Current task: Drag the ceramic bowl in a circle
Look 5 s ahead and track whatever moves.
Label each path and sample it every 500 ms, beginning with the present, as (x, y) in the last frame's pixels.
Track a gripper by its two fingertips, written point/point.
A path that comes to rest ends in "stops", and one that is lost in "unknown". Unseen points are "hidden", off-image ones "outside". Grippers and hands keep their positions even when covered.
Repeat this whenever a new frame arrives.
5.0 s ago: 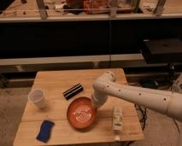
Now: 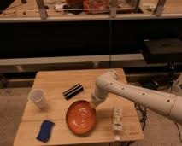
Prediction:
orange ceramic bowl: (81, 118) (82, 117) (83, 117) (82, 117) (75, 111) (82, 113) (88, 115) (88, 117) (78, 118) (71, 116) (78, 105)
robot's right gripper: (93, 107)/(92, 107) (95, 107)/(94, 108) (95, 106)/(94, 107) (93, 105)/(92, 106) (87, 100)/(86, 100) (91, 97)/(91, 98) (103, 101)/(102, 101) (103, 111)/(102, 111) (88, 111)/(87, 112) (81, 104)/(80, 104) (89, 96)/(89, 97)

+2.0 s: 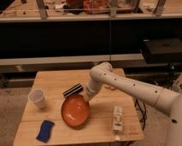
orange ceramic bowl: (75, 111) (82, 113) (88, 115) (88, 117) (78, 118) (71, 116) (78, 105) (91, 109) (92, 120) (85, 123) (75, 119)
robot's right gripper: (87, 100)/(86, 100) (91, 97)/(91, 98) (103, 101)/(102, 101) (103, 111)/(102, 111) (88, 111)/(87, 112) (81, 104)/(80, 104) (89, 96)/(89, 97) (104, 101)/(103, 101) (107, 112)/(106, 113) (93, 115)/(92, 115) (81, 110)/(80, 111)

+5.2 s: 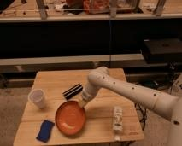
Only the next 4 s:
orange ceramic bowl: (71, 118) (81, 109) (91, 116) (85, 125) (68, 128) (66, 120) (75, 112) (82, 115) (86, 121)
robot's right gripper: (82, 105)/(81, 106) (94, 99)/(93, 99) (105, 108)/(104, 109) (97, 114)/(96, 115) (78, 115)/(77, 116) (74, 109)/(73, 110) (88, 105)/(87, 105) (105, 107)/(104, 107) (105, 111)/(104, 111)

